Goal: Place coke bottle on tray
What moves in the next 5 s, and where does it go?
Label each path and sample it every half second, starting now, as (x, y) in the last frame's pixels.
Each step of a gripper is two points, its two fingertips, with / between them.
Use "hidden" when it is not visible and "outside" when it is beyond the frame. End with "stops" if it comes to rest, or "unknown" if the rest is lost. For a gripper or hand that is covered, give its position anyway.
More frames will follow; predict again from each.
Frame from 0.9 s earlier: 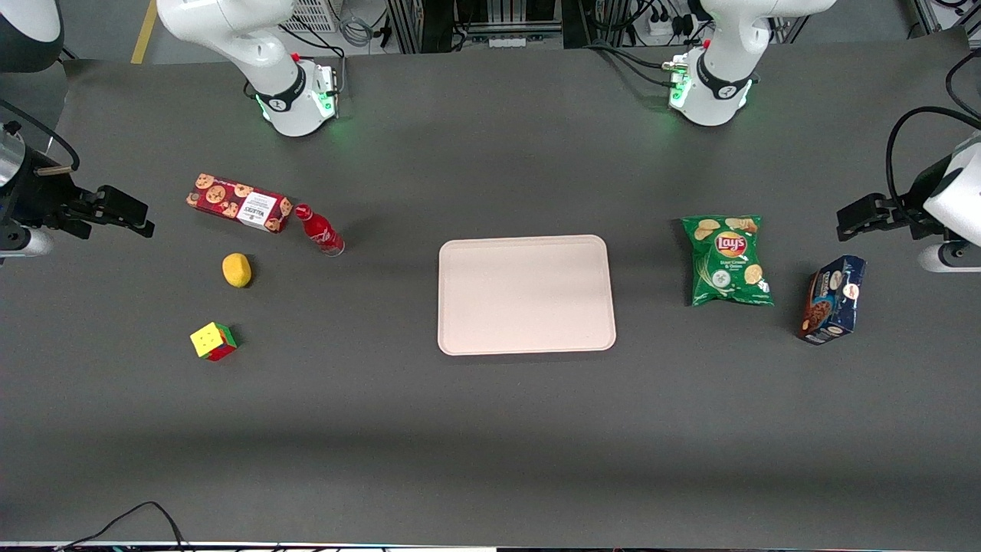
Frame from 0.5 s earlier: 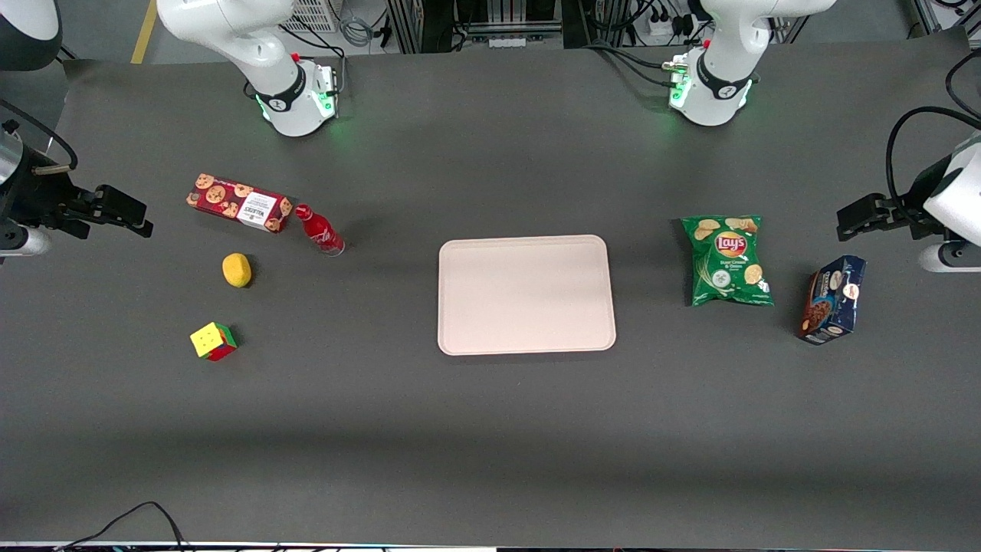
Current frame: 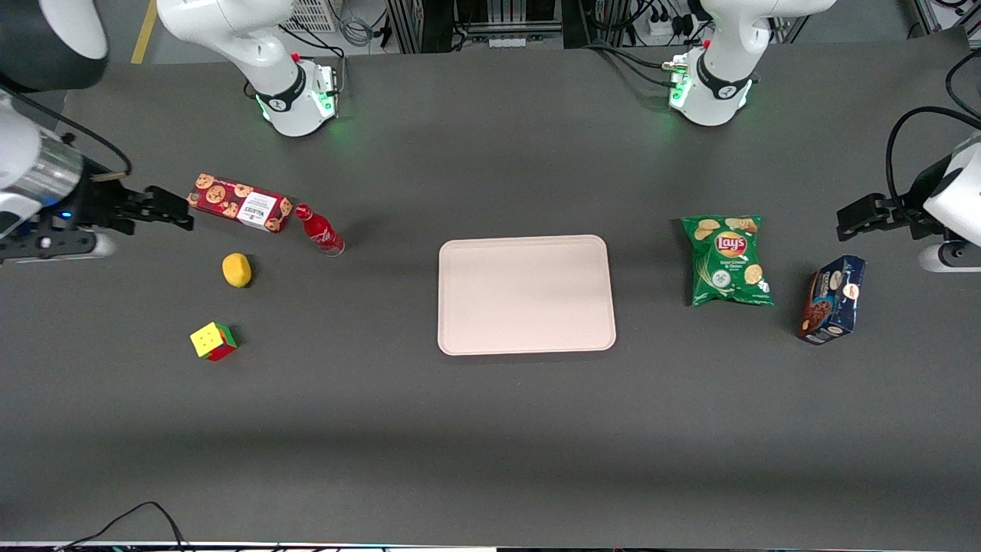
red coke bottle: (320, 230) (320, 230) (320, 230) (320, 230) (320, 230) (320, 230) (317, 229) (308, 227) (300, 224) (314, 215) (368, 223)
gripper: (136, 230)/(190, 226) (229, 220)/(277, 213) (270, 225)/(313, 218) (280, 220)/(321, 214) (282, 219)/(323, 213) (287, 220)/(322, 214) (299, 220)/(315, 217) (301, 219)/(315, 217) (269, 206)/(286, 203) (252, 181)/(273, 178) (344, 200)/(365, 198)

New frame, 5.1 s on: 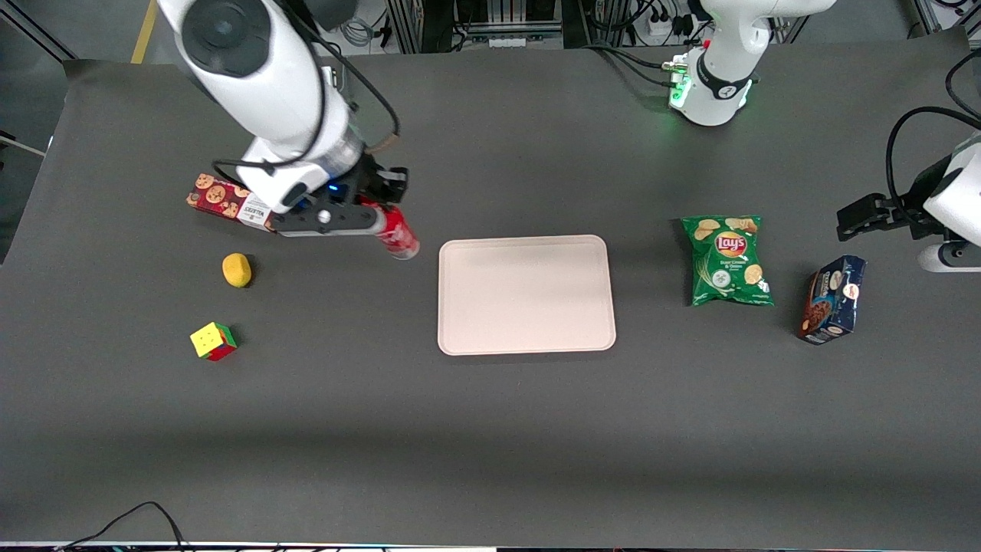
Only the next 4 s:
red coke bottle: (392, 230) (452, 272) (466, 291) stops
gripper: (371, 207)/(391, 207) (435, 253)/(453, 254) (458, 280)/(475, 281) (454, 279)/(470, 280) (453, 281)/(469, 283) (440, 280)/(480, 283) (386, 281)/(436, 288) (241, 273)/(295, 277) (145, 242)/(199, 240)

